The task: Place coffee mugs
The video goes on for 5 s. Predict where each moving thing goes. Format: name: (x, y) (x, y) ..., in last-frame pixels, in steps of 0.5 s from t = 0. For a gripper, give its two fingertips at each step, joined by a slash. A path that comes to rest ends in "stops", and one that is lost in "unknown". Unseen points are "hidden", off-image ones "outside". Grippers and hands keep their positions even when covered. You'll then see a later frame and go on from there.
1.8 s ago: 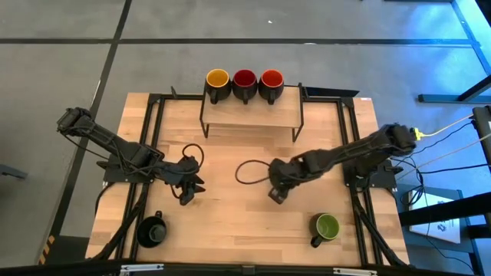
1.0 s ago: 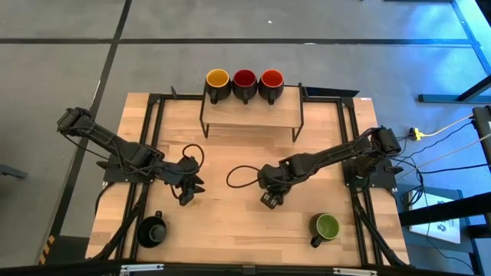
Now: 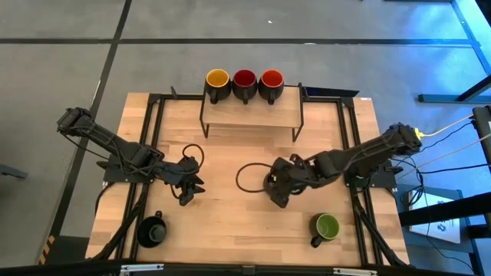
black mug: (276, 186) (276, 186) (276, 186) (276, 186) (268, 186) (254, 189) (241, 191) (234, 191) (234, 191) (234, 192) (232, 197)
robot's left gripper: (204, 184)/(205, 190) (204, 184)/(205, 190) (211, 184)/(211, 190) (214, 179)/(215, 184) (216, 178)/(217, 184) (217, 177)/(219, 183) (221, 183)/(223, 189) (222, 174)/(225, 180) (223, 174)/(227, 180) (226, 179)/(229, 184) (228, 183)/(228, 184)
robot's right gripper: (271, 188)/(275, 179) (280, 197)/(285, 189) (296, 203)/(302, 195) (298, 197)/(303, 189) (283, 194)/(285, 185) (266, 197)/(268, 189) (251, 200)/(254, 191) (253, 195)/(255, 186) (265, 200)/(269, 191) stops

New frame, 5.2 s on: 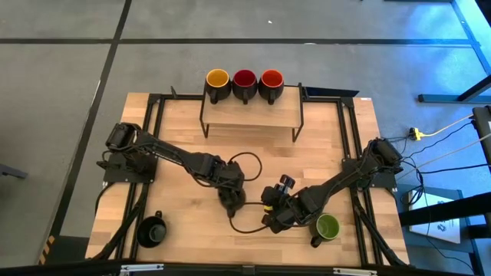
black mug: (232, 199) (227, 197) (226, 196) (227, 196) (229, 193) (230, 190) stops
robot's left gripper: (228, 183)/(228, 183) (223, 181)/(224, 181) (225, 178)/(225, 178) (226, 180)/(226, 180) (226, 178)/(226, 178) (227, 175)/(227, 177) (223, 174)/(225, 179) (195, 166)/(195, 172) (172, 163)/(171, 169) stops
robot's right gripper: (263, 201)/(267, 193) (264, 202)/(268, 193) (264, 205)/(271, 192) (264, 204)/(271, 192) (264, 207)/(271, 195) (263, 209)/(270, 197) (262, 211)/(268, 198) (240, 214)/(250, 202) (232, 209)/(245, 204) (227, 202)/(239, 199) (228, 197)/(239, 194)

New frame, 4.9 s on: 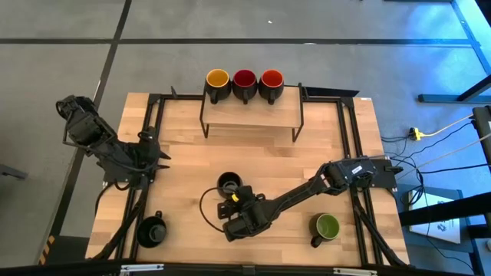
black mug: (230, 187) (231, 186) (232, 186) (236, 181) (248, 170) (254, 151) (257, 131) (261, 115) (268, 118) (275, 122) (279, 123)
robot's right gripper: (227, 197)/(239, 195) (232, 197)/(237, 196) (233, 198)/(235, 197) (235, 200)/(237, 199) (251, 184)/(254, 183) (256, 157)/(259, 156) (261, 133)/(263, 133) (262, 130)/(265, 130) (264, 127)/(266, 126) (274, 134)/(277, 133) (279, 138)/(281, 138)

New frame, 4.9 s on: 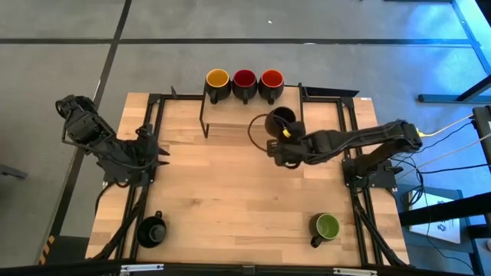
black mug: (280, 124) (276, 117) (273, 113) stops
robot's right gripper: (280, 139)/(282, 139) (276, 132)/(278, 132) (273, 129)/(275, 129) (276, 127)/(278, 127) (273, 126)/(277, 125) (268, 126)/(276, 125) (268, 128)/(278, 127) (271, 128)/(281, 127) (275, 147)/(284, 144) (288, 185)/(297, 181) (300, 211)/(310, 209)

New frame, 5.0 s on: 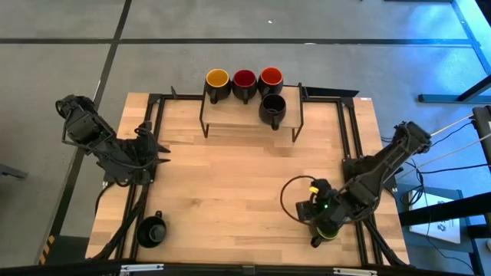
mug with green interior: (324, 228) (324, 228) hidden hidden hidden (276, 203) (266, 198) (255, 192) (255, 189) (262, 186) (263, 186)
robot's left gripper: (171, 154)/(171, 160) (171, 153)/(171, 159) (171, 153)/(171, 159) (171, 153)/(171, 160) (171, 153)/(171, 160) (171, 153)/(171, 160) (171, 153)/(171, 160) (176, 168)/(175, 174) (185, 183)/(184, 189) (186, 181)/(185, 187) (187, 178)/(186, 184)
robot's right gripper: (300, 211)/(310, 209) (307, 226)/(318, 226) (307, 230)/(318, 230) (309, 227)/(309, 227) (292, 224)/(292, 224) (273, 209)/(273, 209) (264, 205)/(264, 205) (257, 204)/(257, 204) (253, 194)/(253, 194) (264, 195)/(264, 195) (265, 197)/(265, 197)

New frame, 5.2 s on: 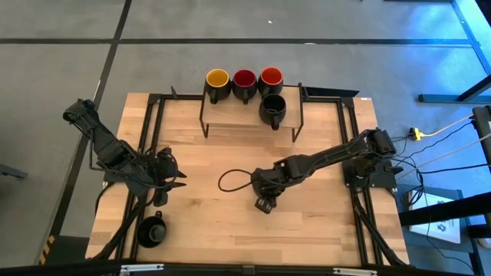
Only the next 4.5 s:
mug with green interior: (263, 186) (263, 186) (262, 186) (262, 186) (262, 186) (262, 186) (256, 187) (249, 171) (243, 143) (240, 118)
robot's left gripper: (187, 178)/(186, 184) (186, 180)/(186, 186) (184, 181)/(183, 187) (181, 180)/(179, 186) (180, 181)/(179, 187) (180, 182)/(179, 187) (180, 182)/(179, 187) (168, 180)/(166, 185) (164, 175)/(161, 180) (164, 174)/(161, 179)
robot's right gripper: (263, 198)/(264, 198) (261, 199)/(264, 194) (259, 201)/(264, 192) (271, 211)/(279, 203) (273, 205)/(280, 197) (270, 200)/(275, 195) (268, 199)/(270, 197) (253, 183)/(255, 181) (236, 151)/(239, 150) (240, 132)/(242, 132)

